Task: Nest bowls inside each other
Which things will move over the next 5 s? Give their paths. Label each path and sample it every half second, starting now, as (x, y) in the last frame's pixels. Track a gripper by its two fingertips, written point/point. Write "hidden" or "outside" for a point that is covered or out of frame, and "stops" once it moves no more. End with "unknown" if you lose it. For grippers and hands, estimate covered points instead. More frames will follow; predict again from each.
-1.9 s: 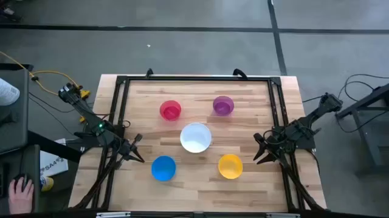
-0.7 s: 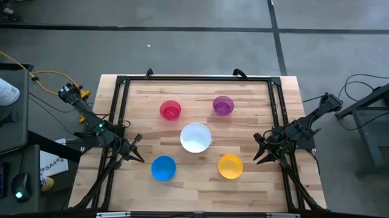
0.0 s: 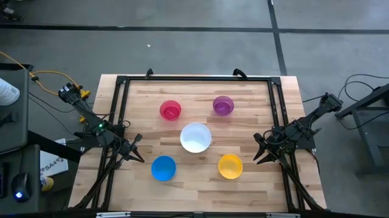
robot's left gripper: (144, 162)/(144, 163) (144, 162)/(144, 163) (144, 162)/(144, 163) (144, 162)/(144, 163) (144, 162)/(144, 163) (147, 158)/(146, 159) (152, 140)/(152, 140) (151, 133)/(151, 133) (147, 126)/(147, 127) stops
robot's right gripper: (256, 164)/(254, 161) (256, 164)/(254, 161) (258, 160)/(255, 157) (251, 141)/(249, 137) (247, 126)/(247, 123) (245, 120)/(246, 118) (243, 123)/(244, 120) (242, 119)/(243, 116) (234, 114)/(236, 110) (230, 112)/(231, 109) (227, 110)/(228, 107)

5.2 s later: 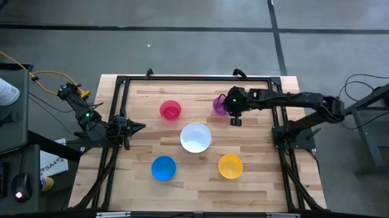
robot's right gripper: (226, 111)/(227, 108) (228, 116)/(228, 113) (227, 115)/(227, 112) (226, 116)/(225, 113) (224, 116)/(224, 113) (224, 118)/(224, 115) (225, 118)/(224, 115) (225, 118)/(224, 115) (225, 116)/(225, 116) (226, 115)/(226, 115) (219, 115)/(219, 115)

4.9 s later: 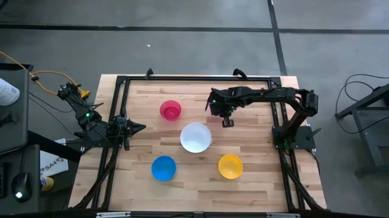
purple bowl: (218, 105) (211, 111) (204, 118) (196, 131) (194, 137) stops
robot's right gripper: (220, 114)/(220, 114) (214, 123)/(214, 123) (208, 131)/(208, 131) (201, 141)/(201, 141) (197, 147)/(197, 147) (198, 145)/(198, 145) (198, 146)/(198, 146) (199, 148)/(199, 148) (198, 149)/(198, 148) (198, 148)/(198, 147) (198, 146)/(198, 144)

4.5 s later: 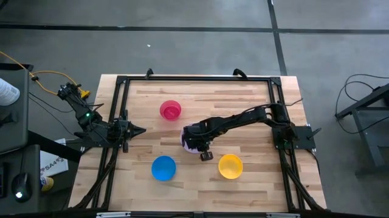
robot's right gripper: (198, 148)/(198, 147) (198, 146)/(198, 144) (200, 146)/(199, 144) (207, 145)/(207, 144) (210, 141)/(210, 139) (221, 142)/(222, 140) (228, 142)/(229, 136) (235, 144)/(239, 138) (235, 153)/(240, 147) (236, 159)/(240, 152) (235, 159)/(239, 152)

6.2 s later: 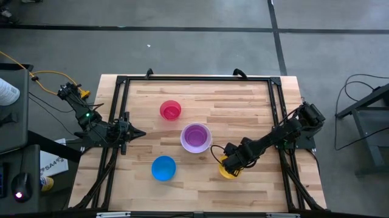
yellow bowl: (230, 167) (230, 167) (229, 167) (227, 169) (224, 168) (222, 164) (216, 157) (210, 149) (204, 142) (199, 137) (197, 135)
robot's right gripper: (235, 160)/(238, 154) (234, 158)/(235, 155) (234, 157)/(234, 157) (232, 159)/(232, 159) (229, 157)/(229, 157) (227, 154)/(227, 154) (221, 149)/(221, 149) (214, 138)/(214, 138) (207, 133)/(207, 133) (203, 129)/(203, 129) (200, 127)/(200, 127)

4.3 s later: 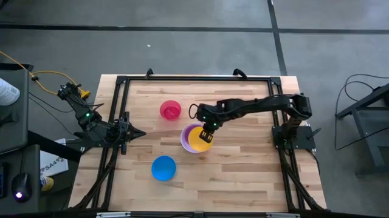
robot's right gripper: (205, 130)/(205, 130) (202, 126)/(202, 126) (199, 127)/(199, 127) (201, 129)/(201, 129) (201, 128)/(201, 128) (199, 129)/(199, 129) (199, 131)/(200, 130) (199, 131)/(200, 130) (198, 133)/(199, 130) (195, 131)/(197, 127) (197, 129)/(198, 124)

